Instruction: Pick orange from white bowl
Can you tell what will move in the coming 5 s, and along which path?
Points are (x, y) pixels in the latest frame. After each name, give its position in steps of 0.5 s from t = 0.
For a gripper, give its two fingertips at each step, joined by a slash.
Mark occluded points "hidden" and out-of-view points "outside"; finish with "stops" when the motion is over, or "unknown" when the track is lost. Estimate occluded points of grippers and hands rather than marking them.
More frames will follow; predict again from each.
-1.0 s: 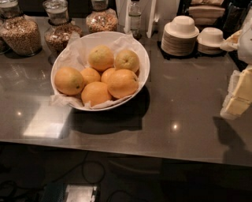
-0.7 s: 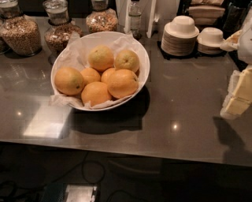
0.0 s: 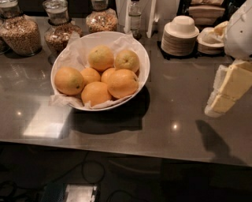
robot gripper: (211, 113)/(203, 39) (177, 111)/(172, 35) (142, 107)/(147, 32) (118, 102)/(132, 34) (109, 101)/(129, 37) (107, 102)/(131, 41) (106, 104)/(132, 46) (106, 103)/(133, 48) (108, 100)/(131, 54) (107, 102)/(132, 51) (104, 101)/(130, 51)

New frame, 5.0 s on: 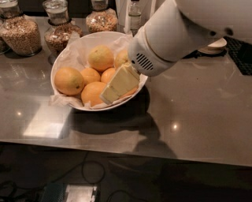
large orange: (123, 84) (123, 84) (123, 84) (122, 84) (123, 80) (122, 76) (116, 75) (104, 62) (99, 54) (95, 48) (92, 44)
yellowish orange: (127, 62) (127, 62) (127, 62) (127, 62) (126, 61) (126, 60) hidden (126, 75) (121, 85) stops
robot gripper: (104, 101)/(130, 51) (104, 98)/(128, 57) (104, 99)/(128, 62) (108, 99)/(129, 67) (109, 97)/(128, 67) (107, 93)/(126, 65) (101, 86)/(121, 62) (90, 74)/(110, 49) (85, 66)/(104, 40) (82, 60)/(97, 36) (82, 58)/(94, 32)

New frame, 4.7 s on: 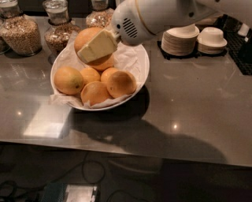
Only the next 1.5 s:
large orange: (94, 46) (92, 43) (103, 43) (115, 43)
robot gripper: (81, 58)/(95, 34) (83, 58)/(93, 31) (98, 64)/(103, 27) (113, 69)/(114, 24)

